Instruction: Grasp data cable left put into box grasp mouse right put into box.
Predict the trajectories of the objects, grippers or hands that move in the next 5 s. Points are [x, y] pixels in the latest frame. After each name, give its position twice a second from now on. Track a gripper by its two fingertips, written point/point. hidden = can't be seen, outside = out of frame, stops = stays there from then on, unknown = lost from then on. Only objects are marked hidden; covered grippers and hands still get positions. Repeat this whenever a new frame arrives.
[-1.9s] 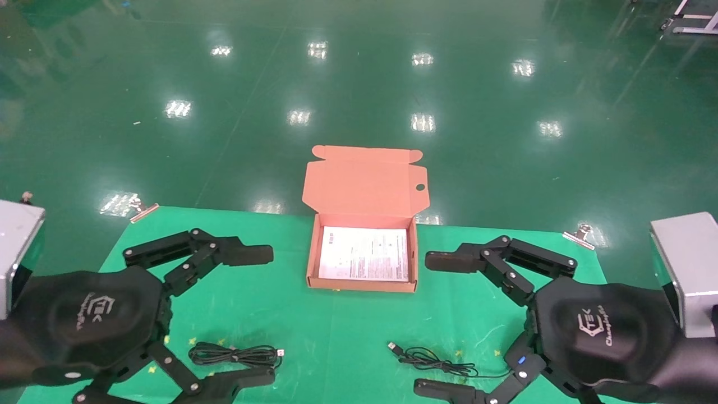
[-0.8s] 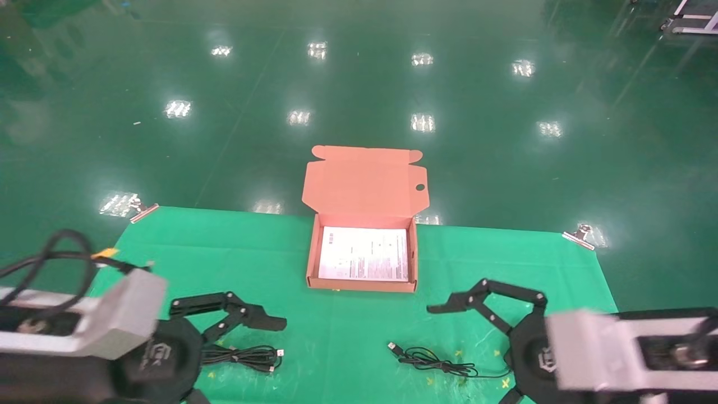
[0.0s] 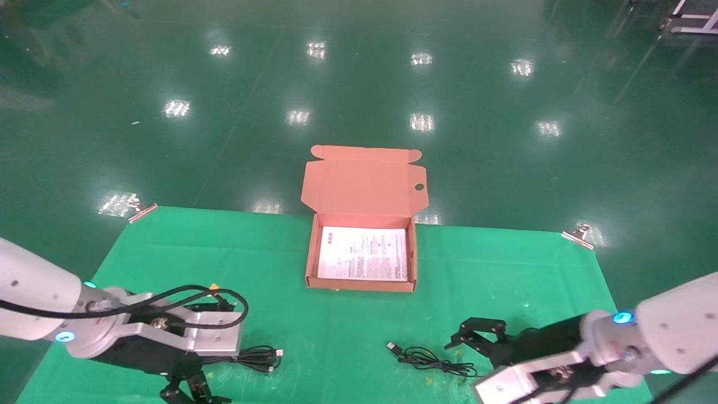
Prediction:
black coiled data cable: [236, 357] [236, 357] [236, 357] [236, 357] [236, 357] [236, 358] [236, 353] [234, 265] [259, 154] [263, 116] [224, 140]
black wired mouse: [489, 355] [489, 355] [489, 355] [489, 355] [489, 355] [489, 355] [486, 355] [481, 270] [421, 135] [378, 97] [357, 144]
robot's left gripper: outside/[238, 348] [228, 397]/[235, 347] [234, 390]/[237, 345] [230, 385]/[231, 341] [231, 382]/[233, 344] [235, 375]/[235, 352] [234, 362]/[234, 353] [229, 282]/[230, 277] [255, 169]/[255, 163] [257, 123]/[256, 117] [216, 147]/[215, 142]
robot's right gripper: outside/[456, 355] [481, 387]/[462, 340] [466, 394]/[453, 347] [459, 392]/[449, 347] [457, 388]/[448, 350] [453, 379]/[449, 358] [452, 364]/[450, 358] [476, 263]/[476, 261] [425, 110]/[426, 107] [378, 64]/[380, 60] [356, 101]/[357, 98]

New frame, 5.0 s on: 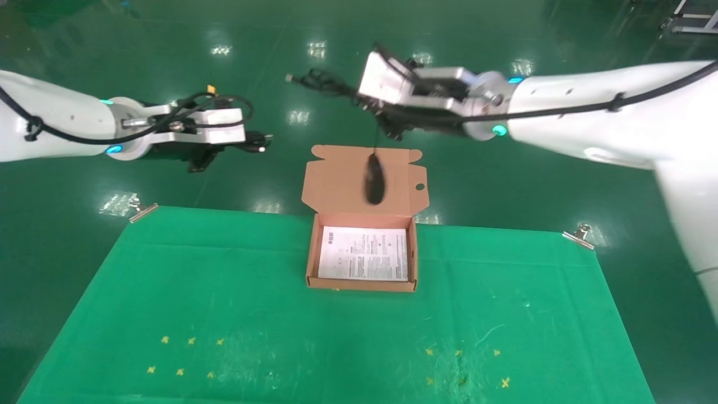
black coiled data cable: [224, 140] [194, 147] [195, 147] [218, 158] [240, 169] [263, 180] [318, 201] [350, 225] [350, 243] stops
black wired mouse: [357, 144] [342, 168] [312, 214] [329, 230] [347, 245] [365, 260] stops
robot's left gripper: [216, 147]/[215, 142] [186, 157]/[185, 151] [185, 157]/[184, 152] [185, 158]/[183, 152] [198, 166]/[197, 161] [260, 187]/[260, 181] [312, 208]/[312, 203] [345, 229]/[345, 223] [346, 234]/[346, 226] [321, 187]/[318, 167] [316, 198]/[306, 163]
robot's right gripper: [356, 101]/[357, 98] [333, 147]/[334, 144] [323, 194]/[323, 191] [352, 225]/[353, 222] [356, 230]/[358, 226] [390, 197]/[397, 182] [437, 170]/[452, 139] [439, 175]/[458, 135] [439, 175]/[458, 134] [443, 145]/[462, 100] [441, 165]/[461, 122]

